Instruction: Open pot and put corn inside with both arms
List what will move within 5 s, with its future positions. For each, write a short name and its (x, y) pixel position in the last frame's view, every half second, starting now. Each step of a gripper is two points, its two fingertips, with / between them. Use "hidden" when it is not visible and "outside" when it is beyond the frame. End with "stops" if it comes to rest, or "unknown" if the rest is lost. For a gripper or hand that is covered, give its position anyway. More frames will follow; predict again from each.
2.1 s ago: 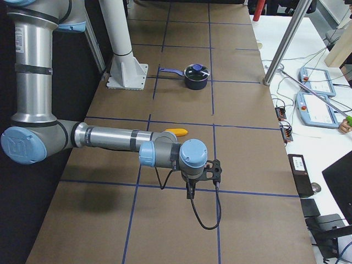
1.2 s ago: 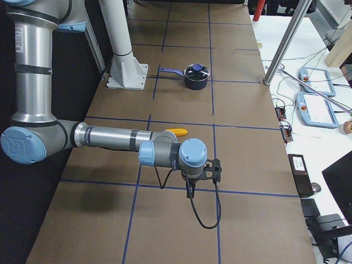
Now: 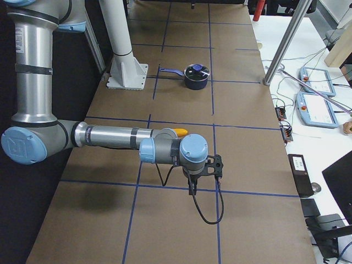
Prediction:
glass lid with blue knob: (197, 71) (197, 71) (197, 71) (197, 71) (197, 71) (197, 71) (197, 71) (197, 71) (196, 68) (195, 63) (196, 59)
robot's left gripper: (192, 3)/(193, 8) (188, 25)/(188, 31) (192, 41)/(193, 48) (194, 54)/(196, 62) (195, 59)/(197, 67) (195, 62)/(197, 70) (196, 65)/(198, 73) (196, 66)/(198, 73) (195, 65)/(197, 70) (195, 58)/(196, 62) (197, 48)/(198, 52)
robot's right gripper: (192, 169)/(192, 189) (192, 169)/(192, 190) (193, 168)/(193, 188) (192, 168)/(192, 189) (192, 167)/(192, 187) (192, 167)/(191, 187) (191, 167)/(191, 187) (192, 167)/(191, 187) (192, 166)/(192, 187) (195, 163)/(196, 183) (196, 161)/(197, 182)

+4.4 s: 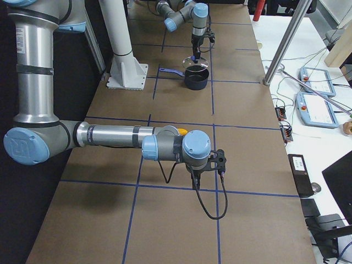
glass lid with blue knob: (195, 63) (196, 60) (196, 56) (196, 53) (195, 53) stops
robot's left gripper: (195, 59)/(196, 63) (197, 49)/(198, 53) (196, 47)/(197, 51) (196, 49)/(197, 53) (195, 48)/(195, 53) (194, 49)/(195, 53) (193, 48)/(194, 53) (193, 46)/(194, 53) (192, 43)/(193, 50) (193, 39)/(194, 45) (193, 38)/(195, 44)
robot's right gripper: (195, 163)/(196, 183) (196, 162)/(197, 182) (197, 160)/(198, 180) (201, 148)/(200, 167) (204, 133)/(202, 151) (202, 126)/(200, 142) (202, 118)/(200, 132) (201, 116)/(199, 130) (193, 118)/(191, 131) (180, 122)/(179, 134) (176, 126)/(174, 138)

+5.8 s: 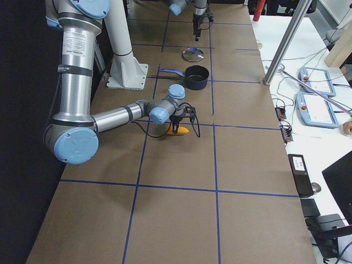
yellow corn cob: (178, 131) (184, 115) (190, 95) (196, 75) (197, 72) (195, 76) (194, 78) stops
robot's left gripper: (195, 35)/(197, 41) (197, 30)/(197, 36) (199, 22)/(198, 28) (202, 17)/(200, 23) (201, 17)/(200, 23) (202, 15)/(200, 21) (202, 12)/(200, 18) (202, 5)/(199, 9) outside/(198, 3) outside/(195, 2) outside/(194, 1)
robot's right gripper: (176, 128)/(176, 133) (183, 113)/(182, 118) (193, 83)/(193, 87) (197, 68)/(196, 72) (197, 67)/(197, 71) (198, 66)/(196, 73) (198, 64)/(196, 74) (205, 77)/(205, 87) (212, 99)/(214, 111) (216, 129)/(219, 145) (217, 159)/(221, 178)

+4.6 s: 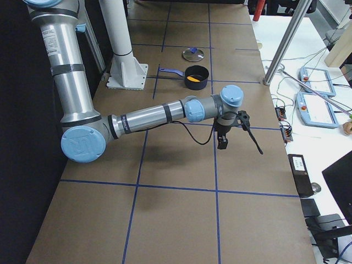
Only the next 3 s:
robot's right gripper: (216, 133)/(220, 150) (216, 164)/(220, 183) (202, 180)/(205, 200) (196, 177)/(196, 197) stops

